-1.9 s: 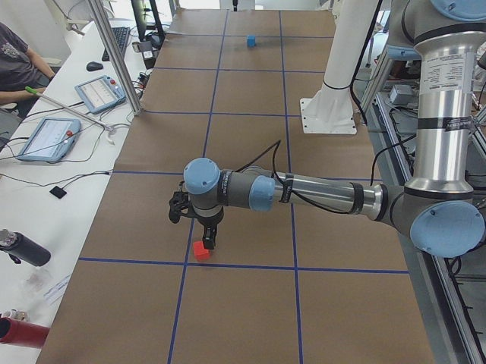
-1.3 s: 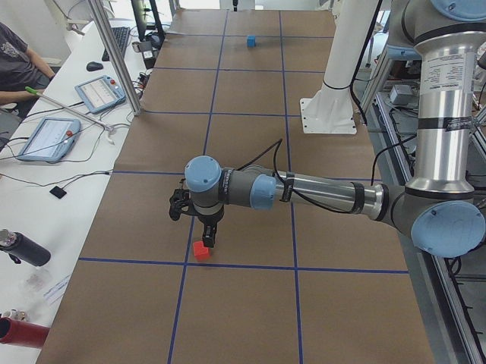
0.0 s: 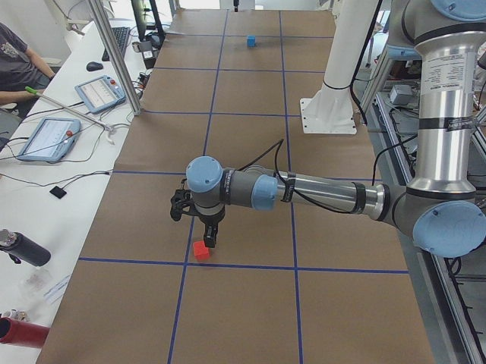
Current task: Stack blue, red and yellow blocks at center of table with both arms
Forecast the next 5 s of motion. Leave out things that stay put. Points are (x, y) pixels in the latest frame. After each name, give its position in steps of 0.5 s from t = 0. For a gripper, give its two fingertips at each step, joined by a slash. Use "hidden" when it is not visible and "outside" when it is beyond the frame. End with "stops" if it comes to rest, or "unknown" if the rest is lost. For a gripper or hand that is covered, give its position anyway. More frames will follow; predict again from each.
robot's right gripper: (237, 13)/(238, 7) (238, 14)/(239, 7) (242, 20)/(241, 14) (248, 28)/(247, 22) (250, 34)/(249, 28) (250, 37)/(250, 31) (250, 39)/(250, 33) (251, 45)/(252, 38) (251, 45)/(252, 39) (250, 45)/(251, 41) (242, 46)/(242, 42)

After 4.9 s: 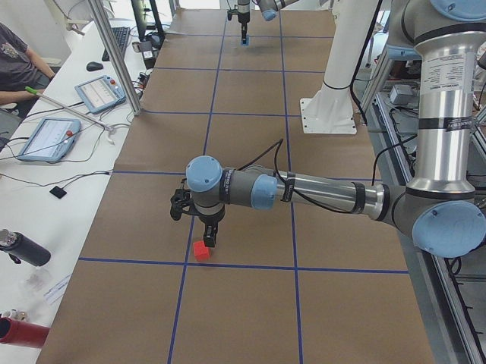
blue block: (245, 40) (237, 56) (229, 72) (229, 89) (230, 98) (231, 103) (231, 106) (232, 109) stops
robot's right gripper: (245, 45)/(246, 41) (232, 54)/(233, 51) (229, 78)/(230, 74) (229, 97)/(230, 92) (231, 106)/(232, 100) (230, 109)/(232, 103) (231, 112)/(232, 106) (232, 114)/(233, 108) stops

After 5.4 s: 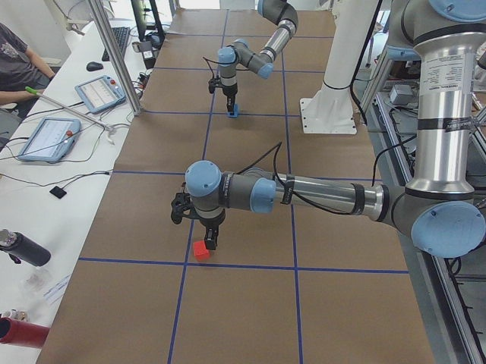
red block: (201, 250) (201, 250) (201, 250) (201, 250) (201, 250) (201, 250) (201, 249) (201, 248) (202, 230) (205, 191) (208, 153)
robot's left gripper: (214, 245)/(218, 219) (214, 244)/(218, 219) (214, 244)/(218, 219) (207, 248)/(212, 223) (203, 251)/(205, 228) (203, 258)/(205, 236) (201, 260)/(203, 238) (203, 261)/(205, 240) (200, 249)/(201, 236) (198, 187)/(198, 176) (218, 129)/(218, 121)
robot's right gripper: (233, 116)/(234, 110) (233, 116)/(234, 109) (231, 115)/(232, 104) (230, 92)/(232, 84) (234, 70)/(235, 62) (234, 65)/(236, 57) (235, 64)/(237, 57) (235, 64)/(237, 57) (235, 64)/(237, 57) (235, 56)/(236, 48) (234, 42)/(234, 34)

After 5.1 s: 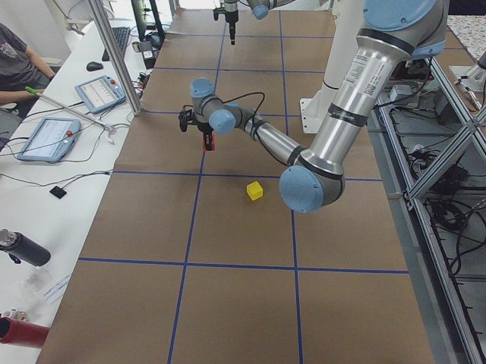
red block: (209, 143) (226, 102) (229, 100) (230, 101) stops
robot's left gripper: (223, 120)/(223, 112) (229, 105)/(230, 98) (230, 107)/(231, 101) stops

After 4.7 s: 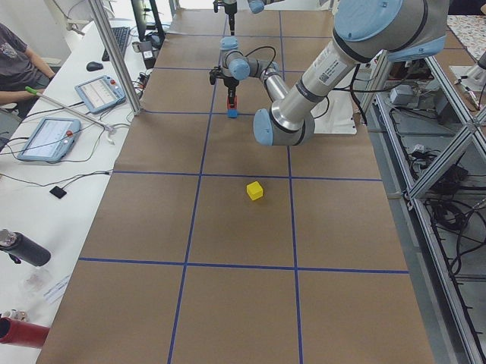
robot's left gripper: (233, 109)/(234, 102) (233, 109)/(234, 103) (233, 109)/(234, 102) (233, 108)/(234, 102) (233, 109)/(234, 102) (233, 109)/(234, 102) (233, 109)/(234, 102) (233, 109)/(234, 102) (232, 108)/(234, 97) (235, 113)/(238, 101) (251, 157)/(253, 142)

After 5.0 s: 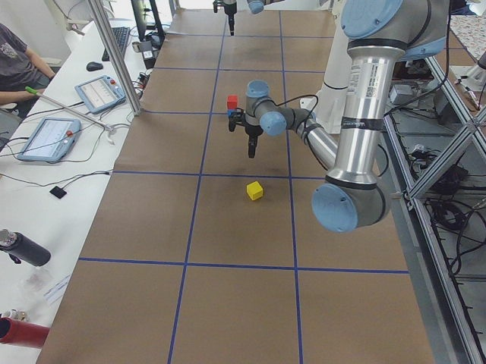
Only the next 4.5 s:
yellow block: (254, 190) (254, 190) (254, 190) (251, 180) (246, 162) (238, 138) (227, 105) (225, 91) (230, 93) (232, 93)
robot's left gripper: (251, 156)/(253, 142) (260, 186)/(256, 170) (258, 195)/(252, 179) (257, 198)/(251, 184) (250, 176)/(246, 167) (235, 122)/(233, 114) (224, 97)/(223, 90) (225, 96)/(225, 90) (230, 98)/(230, 92) (233, 99)/(234, 93)

